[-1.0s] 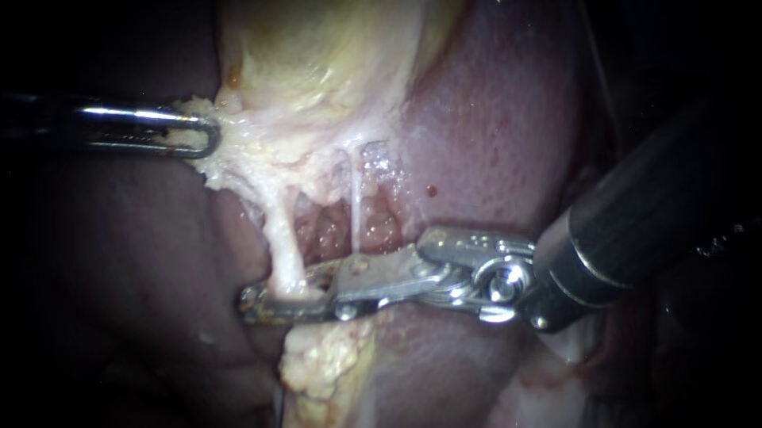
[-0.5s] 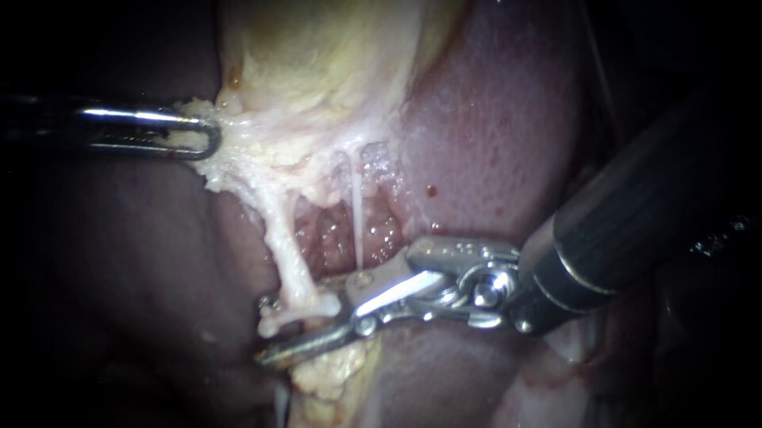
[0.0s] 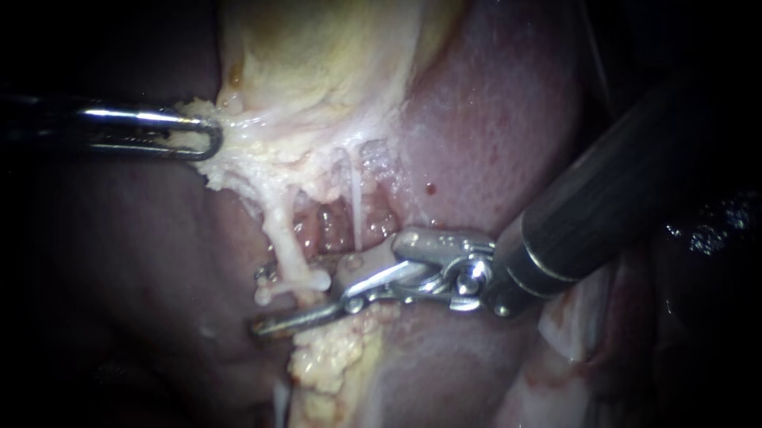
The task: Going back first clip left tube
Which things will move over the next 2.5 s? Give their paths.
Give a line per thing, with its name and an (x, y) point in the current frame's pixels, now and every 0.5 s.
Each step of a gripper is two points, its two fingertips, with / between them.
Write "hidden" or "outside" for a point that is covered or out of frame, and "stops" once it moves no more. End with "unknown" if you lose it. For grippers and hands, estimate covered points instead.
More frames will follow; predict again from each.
white surgical clip: (293, 285) (304, 293) (303, 289) (305, 288) (312, 294) (317, 297)
yellowish gallbladder with ducts: (324, 97) (323, 97) (322, 98) (327, 101) (335, 106) (341, 108)
left gripper: (223, 139)/(218, 146) (222, 140)/(217, 147) (220, 141)/(215, 148) (227, 149)/(222, 155) (241, 161)/(235, 167) (249, 168)/(243, 174)
right gripper: (257, 276)/(254, 329) (267, 259)/(266, 313) (300, 248)/(292, 302) (355, 235)/(346, 295) (416, 219)/(413, 288) (452, 209)/(454, 284)

